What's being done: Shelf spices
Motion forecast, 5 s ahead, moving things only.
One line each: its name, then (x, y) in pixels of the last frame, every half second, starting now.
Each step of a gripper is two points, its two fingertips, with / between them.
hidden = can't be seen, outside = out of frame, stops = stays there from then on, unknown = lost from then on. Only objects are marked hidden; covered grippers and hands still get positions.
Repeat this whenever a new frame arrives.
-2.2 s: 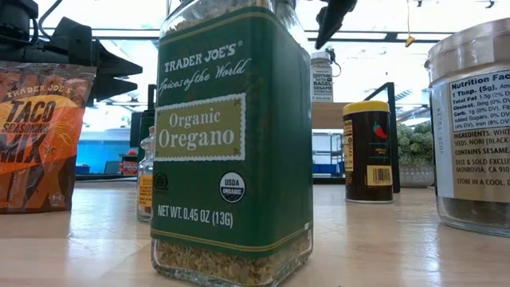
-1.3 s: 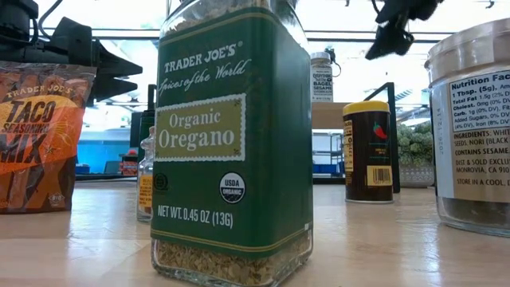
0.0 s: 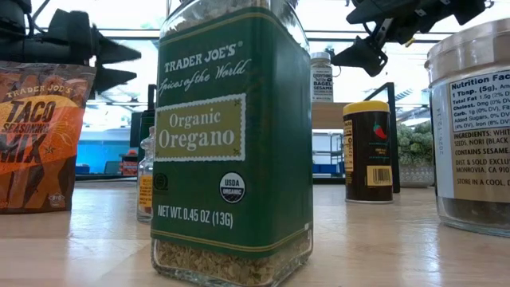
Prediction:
orange taco seasoning packet: (37, 137) (37, 137) (37, 137) (37, 137) (37, 137) (37, 137) (37, 137) (38, 138) (60, 107) (135, 51) hidden
robot's left gripper: (136, 74)/(140, 54) (126, 54)/(130, 28) (128, 48)/(126, 16) (148, 5)/outside (177, 18)/outside (135, 47)/(124, 9) (81, 83)/(60, 52) (65, 101)/(51, 87) (44, 87)/(44, 87) (143, 28)/(143, 28) (194, 36)/(194, 36)
robot's right gripper: (347, 22)/(332, 63) (342, 25)/(331, 64) (339, 29)/(329, 66) (340, 30)/(330, 67) (341, 31)/(332, 68) (349, 22)/(336, 64) (356, 18)/(340, 61) stops

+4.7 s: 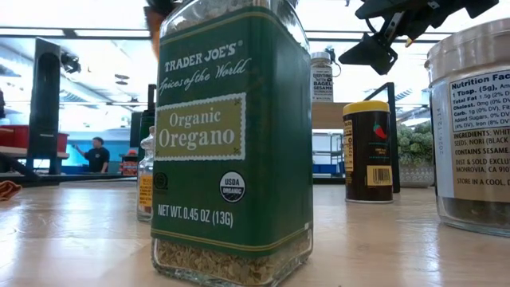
robot's left gripper: (176, 23)/(176, 23) (200, 44)/(200, 44) (205, 75)/(205, 75) (199, 78)/(199, 78) (200, 68)/(200, 68) (199, 68)/(199, 68) (199, 68)/(199, 68) (199, 73)/(199, 72) (201, 72)/(201, 72) (207, 42)/(207, 42) outside

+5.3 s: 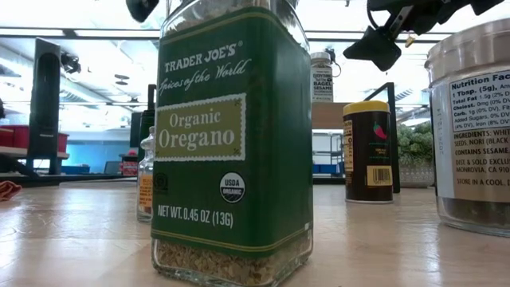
robot's left gripper: outside (160, 14)/(159, 11) (148, 59)/(146, 56) (139, 72)/(136, 70) (131, 69)/(128, 66) (125, 65)/(122, 62) stops
robot's right gripper: (370, 8)/(346, 55) outside/(345, 47) (348, 24)/(332, 63) (276, 23)/(270, 53) (186, 60)/(195, 71) (177, 102)/(185, 106) (181, 120)/(187, 122) (178, 114)/(182, 120) (170, 111)/(178, 116) (163, 102)/(174, 113) (168, 108)/(179, 118)

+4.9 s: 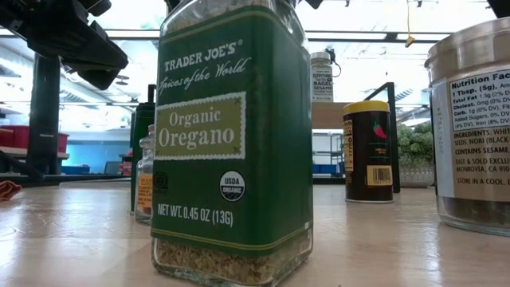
red-lidded spice container: hidden hidden hidden hidden hidden hidden hidden hidden hidden (166, 111) (201, 66)
robot's right gripper: (164, 104)/(176, 116) (176, 115)/(188, 124) (182, 119)/(195, 128) (180, 84)/(192, 98) (178, 63)/(191, 83) (168, 51)/(192, 85) (157, 100)/(184, 118) (165, 130)/(187, 140) (172, 140)/(186, 145) (163, 83)/(176, 97) (222, 41)/(225, 54)

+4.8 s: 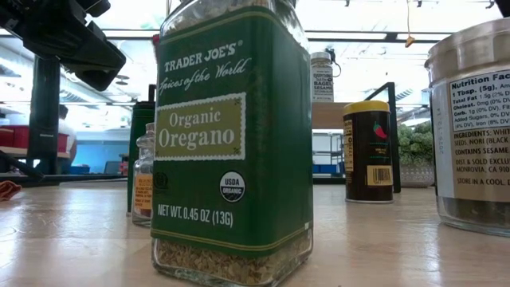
red-lidded spice container: (180, 77) (233, 50) (285, 23) hidden hidden hidden hidden hidden hidden hidden hidden
robot's left gripper: (122, 62)/(118, 59) (118, 60)/(114, 56) (116, 56)/(112, 52) (118, 54)/(114, 50) (120, 53)/(117, 50) (126, 56)/(123, 53) (126, 56)/(123, 53) (126, 55)/(123, 52) (126, 56)/(123, 52) (127, 55)/(123, 51) (127, 41)/(123, 38)
robot's right gripper: (193, 54)/(198, 69) (266, 5)/(265, 18) (304, 4)/(306, 21) (246, 6)/(251, 20) (262, 32)/(266, 40) (250, 66)/(254, 72) (255, 70)/(258, 76) (252, 73)/(256, 78) (249, 45)/(254, 53) (262, 39)/(263, 39) (272, 45)/(272, 45)

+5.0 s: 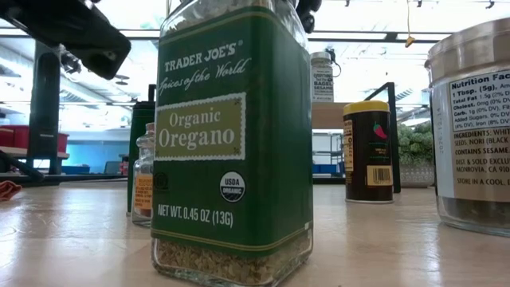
robot's left gripper: (127, 41)/(123, 38) (119, 20)/(114, 15) outside outside outside outside (264, 74)/(264, 73) (263, 98)/(263, 98) (273, 103)/(273, 103) (275, 104)/(275, 103) (281, 78)/(282, 78)
robot's right gripper: (272, 45)/(272, 45) (328, 27)/(328, 27) (390, 19)/(390, 19) (384, 37)/(384, 37) (386, 35)/(386, 35) (389, 32)/(389, 32) (390, 32)/(390, 32) (393, 30)/(393, 31) (396, 27)/(395, 27) stops

